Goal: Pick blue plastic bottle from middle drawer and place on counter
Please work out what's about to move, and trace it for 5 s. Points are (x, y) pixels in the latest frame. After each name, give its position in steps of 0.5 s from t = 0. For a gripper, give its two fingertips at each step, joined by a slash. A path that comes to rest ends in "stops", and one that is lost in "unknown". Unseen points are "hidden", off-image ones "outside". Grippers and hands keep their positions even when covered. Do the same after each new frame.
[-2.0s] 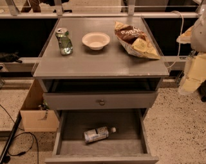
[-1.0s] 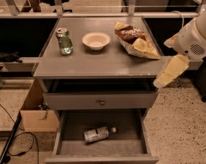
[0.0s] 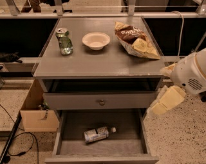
robot gripper: (150, 112)/(161, 71) (137, 120)/(151, 81) (111, 137)/(128, 102) (106, 140)/(123, 105) (100, 143)/(118, 108) (102, 146)/(119, 112) (106, 141)/(123, 111) (104, 143)/(120, 114) (101, 145)/(115, 118) (98, 145)/(112, 120) (96, 145)/(109, 120)

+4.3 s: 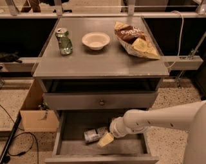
blue plastic bottle: (99, 134) (99, 134) (99, 134) (98, 135) (95, 134) (94, 133) (94, 132) (95, 132) (99, 131) (106, 128) (117, 124)
robot gripper: (99, 145)/(112, 119) (97, 145)/(110, 120) (94, 146)/(108, 121) (93, 144)/(104, 123) (94, 138)/(100, 127) (94, 137)/(100, 128) (94, 137)/(99, 128) (96, 137)/(101, 128) (100, 137)/(105, 127) (108, 134)/(112, 123) (121, 132)/(125, 118)

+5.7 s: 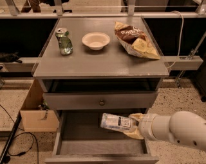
blue plastic bottle: (121, 123) (124, 115) (125, 112) (120, 97) (116, 79) (114, 70) (112, 66) (110, 58) (111, 55) (111, 47) (110, 45)
robot gripper: (124, 133)/(129, 116) (129, 126)/(135, 106) (131, 124)/(137, 102) (126, 108)/(131, 87) (123, 88)/(126, 67) (122, 79)/(123, 58) (121, 74)/(121, 54) (118, 65)/(119, 46) (117, 62)/(119, 45) (118, 54)/(120, 38) (117, 53)/(119, 37)

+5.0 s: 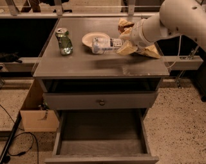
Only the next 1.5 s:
blue plastic bottle: (110, 45) (107, 50) (105, 55) (105, 55)
robot gripper: (117, 53)/(119, 37) (114, 56)/(116, 41) (111, 61)/(113, 46) (111, 61)/(113, 46)

